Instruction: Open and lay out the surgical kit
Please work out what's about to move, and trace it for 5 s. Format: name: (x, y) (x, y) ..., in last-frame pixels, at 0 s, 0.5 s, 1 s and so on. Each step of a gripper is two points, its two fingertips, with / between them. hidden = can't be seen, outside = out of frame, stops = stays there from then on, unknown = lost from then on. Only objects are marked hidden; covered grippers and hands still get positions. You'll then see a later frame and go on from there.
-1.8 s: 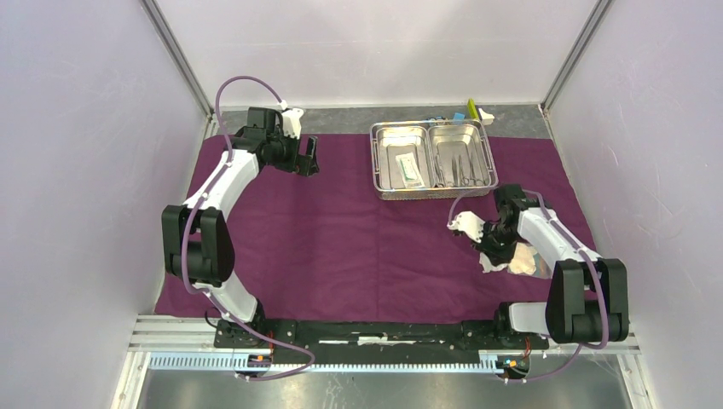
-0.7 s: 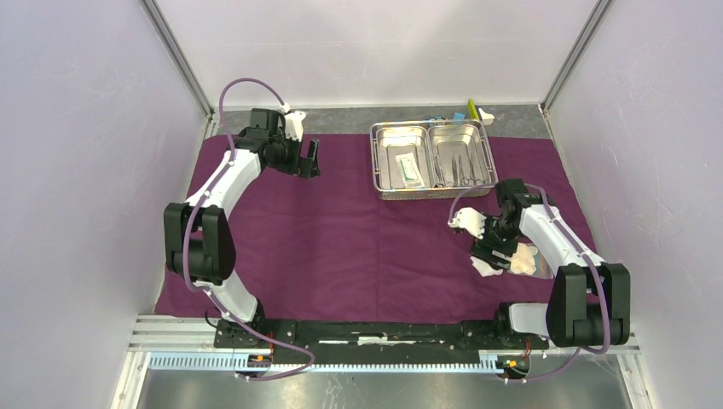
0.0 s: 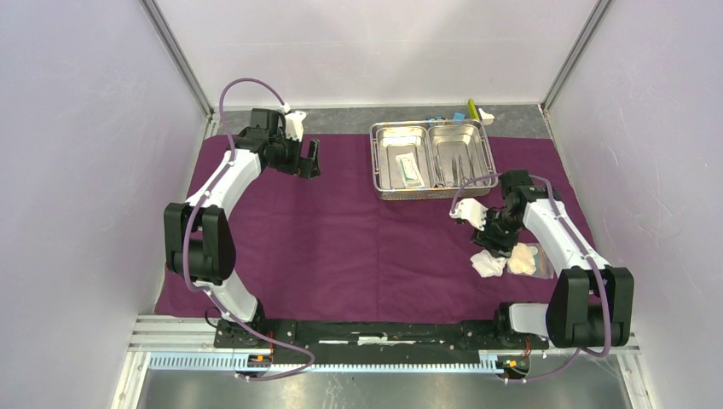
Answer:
flat white sealed packet: (409, 169) (409, 169) (409, 169) (409, 170) (410, 171) (410, 171) (410, 172) (409, 173) (408, 172) (407, 169) (405, 149)
robot's left gripper: (295, 166)/(319, 173) (295, 166)/(319, 173) (291, 158)/(316, 165) (286, 155)/(312, 160) (289, 157)/(315, 162) (291, 160)/(316, 165) (291, 163)/(316, 167) (291, 163)/(316, 167) (292, 163)/(318, 168) (295, 159)/(320, 164) (315, 147)/(337, 149)
robot's right gripper: (492, 255)/(495, 239) (488, 259)/(491, 245) (489, 227)/(498, 207) (436, 175)/(450, 155) (402, 158)/(420, 141) (400, 169)/(418, 154) (397, 170)/(411, 160) (399, 165)/(406, 160) (400, 163)/(404, 160) (402, 158)/(402, 158) (402, 137)/(402, 137)

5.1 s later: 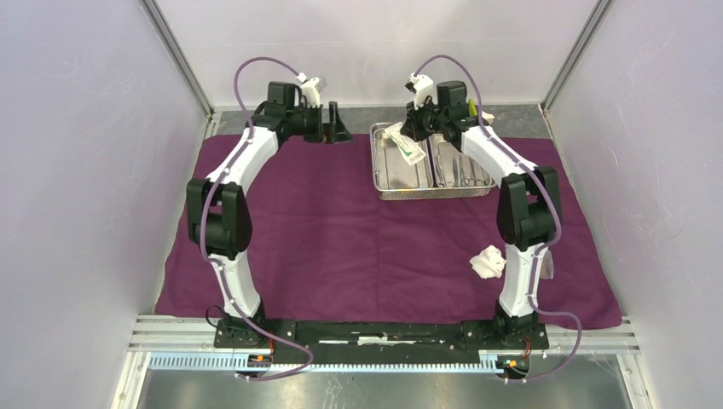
flat white sealed packet: (404, 143) (401, 150) (398, 159) (399, 164) (406, 179) stops
robot's left gripper: (333, 138)/(353, 139) (391, 145)/(400, 141) (393, 146)/(399, 142) (396, 149)/(398, 147) (390, 152)/(397, 150) (360, 158)/(373, 158) (351, 156)/(366, 159) stops
robot's right gripper: (401, 131)/(401, 131) (398, 139)/(398, 139) (402, 143)/(402, 143) (402, 144)/(402, 144) (406, 148)/(411, 145) (401, 165)/(417, 152) (403, 179)/(416, 167) (407, 170)/(410, 168) (407, 162)/(407, 162) (419, 162)/(419, 161) (419, 173)/(419, 172)

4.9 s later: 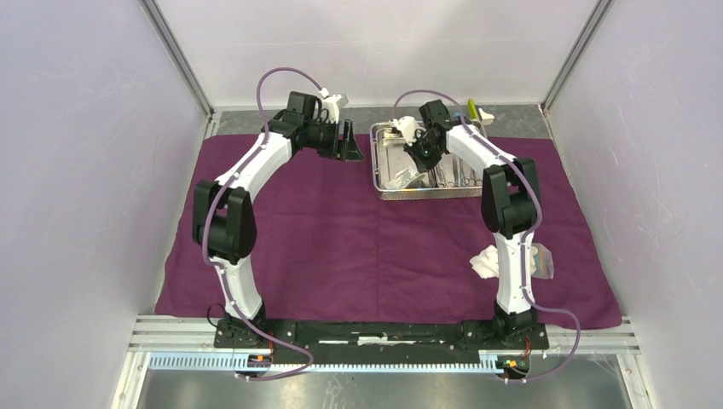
flat white sealed packet: (406, 179) (400, 176) (403, 174) (407, 178) (405, 179) (407, 178) (409, 177) (410, 176) (406, 168) (401, 158) (401, 161)
robot's left gripper: (347, 156)/(363, 158) (346, 156)/(362, 158) (344, 156)/(360, 158) (342, 157)/(358, 159) (339, 159)/(355, 161) (339, 159)/(354, 160) (338, 159)/(354, 160) (337, 158)/(353, 159) (349, 151)/(363, 149) (377, 148)/(387, 142) (381, 149)/(390, 143)
robot's right gripper: (419, 171)/(420, 170) (416, 172)/(416, 171) (407, 159)/(410, 157) (401, 160)/(412, 152) (395, 164)/(410, 152) (392, 180)/(405, 164) (395, 177)/(402, 167) (397, 173)/(401, 167) (394, 148)/(399, 142) (390, 150)/(395, 145) (390, 154)/(394, 149)

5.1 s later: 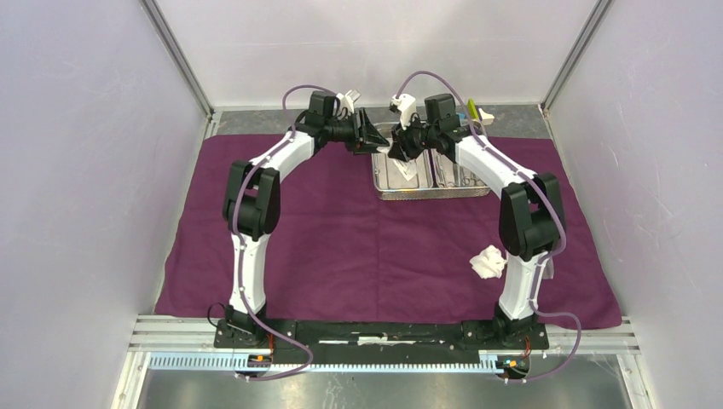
flat white sealed packet: (401, 162) (401, 163) (401, 173) (408, 196) (452, 250) (457, 258) stops
robot's left gripper: (382, 150)/(389, 145) (389, 148)/(391, 146) (392, 150)/(392, 150) (402, 181)/(402, 181) (453, 234)/(453, 234) (457, 241)/(457, 241) (451, 246)/(451, 246) (449, 246)/(450, 246) (444, 237)/(456, 242) (426, 195)/(443, 213) (367, 152)/(389, 165)
robot's right gripper: (390, 154)/(394, 148) (390, 154)/(394, 149) (388, 161)/(400, 148) (431, 164)/(449, 144) (465, 179)/(487, 165) (479, 180)/(503, 169) (479, 181)/(502, 170) (478, 183)/(501, 172) (478, 183)/(500, 172) (480, 181)/(504, 169) (450, 162)/(472, 148)

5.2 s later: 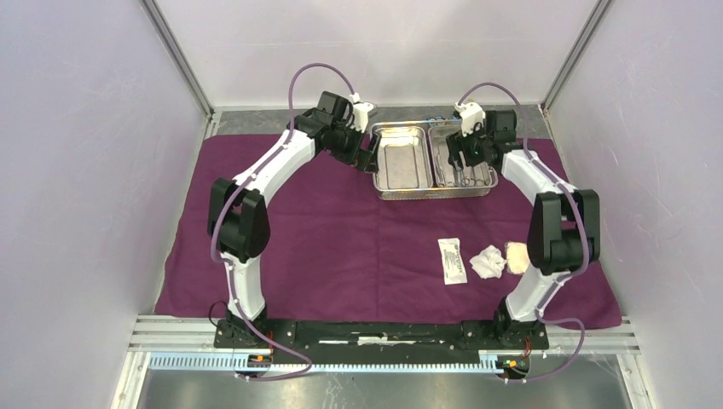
slim metal surgical instrument: (454, 171) (455, 171) (457, 171) (459, 168) (460, 165) (451, 166) (429, 172) (406, 178) (393, 180) stops
robot's left gripper: (356, 160)/(378, 170) (342, 165)/(365, 173) (341, 162)/(364, 170) (340, 159)/(363, 168) (340, 159)/(363, 168) (345, 153)/(367, 162) (369, 145)/(385, 152) (376, 151)/(384, 161) (377, 152)/(383, 160) (384, 156)/(399, 156) (386, 158)/(396, 157)
robot's right gripper: (450, 160)/(469, 150) (450, 163)/(462, 157) (449, 167)/(459, 162) (451, 164)/(455, 162) (452, 158)/(453, 157) (447, 132)/(449, 131) (419, 136)/(420, 135) (393, 163)/(394, 162) (387, 171)/(387, 170) (388, 164)/(388, 163) (390, 166)/(391, 165)

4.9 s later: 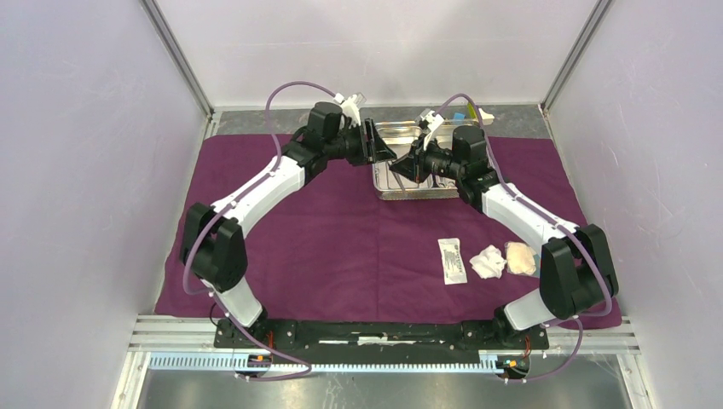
slim metal surgical instrument: (398, 176) (399, 177) (397, 176) (394, 177) (396, 184) (395, 187) (393, 187) (393, 187) (392, 187) (391, 187) (381, 185)
robot's left gripper: (385, 158)/(396, 156) (392, 159)/(395, 158) (392, 154)/(392, 154) (394, 158)/(394, 158) (395, 166)/(395, 166) (391, 167)/(394, 177) (392, 165)/(393, 173) (394, 166)/(394, 172) (395, 171)/(395, 173) (395, 173)/(395, 173) (369, 181)/(370, 181)
robot's right gripper: (390, 166)/(391, 165) (391, 166)/(392, 165) (386, 173)/(396, 162) (387, 195)/(391, 180) (389, 197)/(389, 194) (387, 193)/(387, 193) (386, 191)/(386, 191) (385, 191)/(385, 191) (385, 190)/(385, 190) (387, 194)/(387, 188) (401, 190)/(407, 172)

